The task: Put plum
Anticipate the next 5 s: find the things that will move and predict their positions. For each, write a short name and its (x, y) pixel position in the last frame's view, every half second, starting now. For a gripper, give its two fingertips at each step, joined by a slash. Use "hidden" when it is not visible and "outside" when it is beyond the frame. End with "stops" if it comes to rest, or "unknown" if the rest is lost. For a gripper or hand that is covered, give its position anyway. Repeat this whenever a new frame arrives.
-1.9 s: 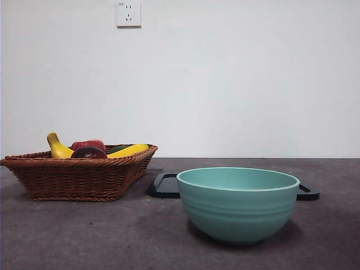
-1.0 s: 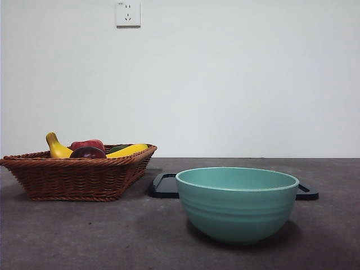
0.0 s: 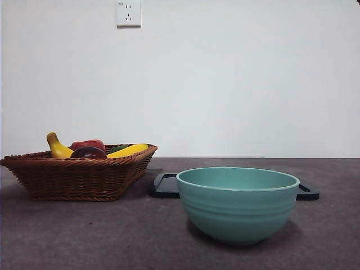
dark red plum: (88, 164) (88, 164) (88, 164) (88, 164) (88, 164) (89, 164) (104, 116) (170, 69) (211, 142) (229, 190) (229, 196)
left gripper: outside outside (9, 55)/(50, 22) (34, 96)/(77, 78) (59, 143)/(100, 138) (72, 165)/(107, 163) (87, 119)/(120, 112) (147, 77)/(187, 57) (191, 146)/(231, 138) (214, 188)/(253, 192) (217, 156)/(256, 154)

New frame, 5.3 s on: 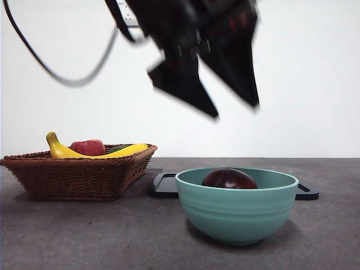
dark red plum: (230, 196) (230, 196) (230, 196) (230, 196) (230, 196) (228, 187) (219, 142) (224, 133) (219, 164) stops
teal bowl: (238, 205) (238, 205) (238, 205) (238, 205) (238, 205) (235, 195) (222, 148) (225, 137) (221, 168) stops
left gripper: (217, 118)/(256, 107) (112, 29)/(137, 3) (32, 39)/(37, 0) (32, 35)/(37, 0) stops
right gripper: outside outside outside (308, 55)/(343, 95) (269, 146)/(303, 162) (259, 183)/(279, 186) (252, 139)/(258, 141) (249, 131)/(254, 133) (243, 161)/(249, 163) (243, 130)/(261, 135) (283, 33)/(303, 43)

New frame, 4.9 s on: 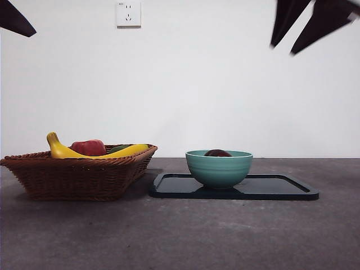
dark red plum: (218, 165) (218, 165) (218, 165) (218, 165) (218, 165) (218, 165) (217, 165) (217, 165) (216, 165) (205, 86) (133, 29)
left gripper: (33, 34)/(37, 0) (33, 34)/(37, 0) (33, 34)/(37, 0) (40, 33)/(45, 0) (95, 34)/(111, 7) (181, 78)/(209, 60) (200, 128)/(229, 119) (206, 159)/(234, 156) (209, 164)/(233, 161) (194, 82)/(221, 76) (118, 23)/(150, 16)
right gripper: (272, 46)/(292, 53) (318, 9)/(337, 27) (340, 15)/(355, 39) stops

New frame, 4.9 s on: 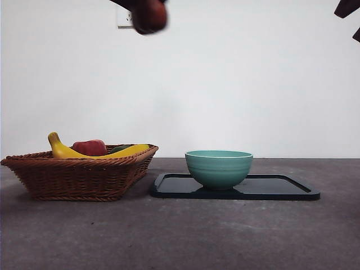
dark red plum: (149, 16) (93, 62) (82, 151) (84, 165) stops
teal bowl: (218, 169) (218, 169) (218, 169) (218, 169) (218, 169) (218, 169) (218, 169) (218, 169) (218, 169) (218, 157) (238, 55)
left gripper: (135, 11)/(166, 1) (78, 55)/(111, 54) (74, 144)/(101, 146) (76, 161)/(105, 161) (67, 84)/(98, 65) (17, 29)/(17, 0) (20, 26)/(20, 0) stops
right gripper: (338, 16)/(354, 39) (336, 15)/(353, 38) (335, 14)/(352, 38) (335, 14)/(352, 38) (334, 13)/(351, 37) (333, 14)/(350, 38) (298, 41)/(320, 60) (263, 85)/(286, 98) (238, 148)/(260, 155) (241, 151)/(249, 153) (266, 51)/(272, 54)

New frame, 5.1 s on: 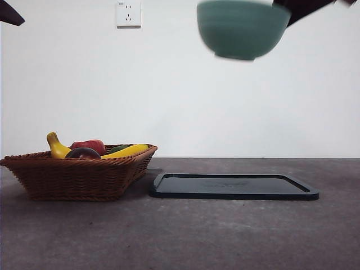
teal bowl: (243, 29) (249, 135) (245, 197) (243, 208) stops
left gripper: (22, 24)/(21, 0) (22, 24)/(21, 0) (22, 24)/(21, 0) (21, 24)/(20, 0) (20, 25)/(19, 0) (18, 25)/(18, 0) (25, 6)/(23, 0) (24, 1)/(23, 0) outside outside outside
right gripper: (272, 26)/(278, 29) (278, 121)/(283, 124) (274, 177)/(282, 180) (259, 172)/(291, 175) (286, 4)/(315, 32) outside (350, 3)/(354, 9) (346, 1)/(351, 8) stops

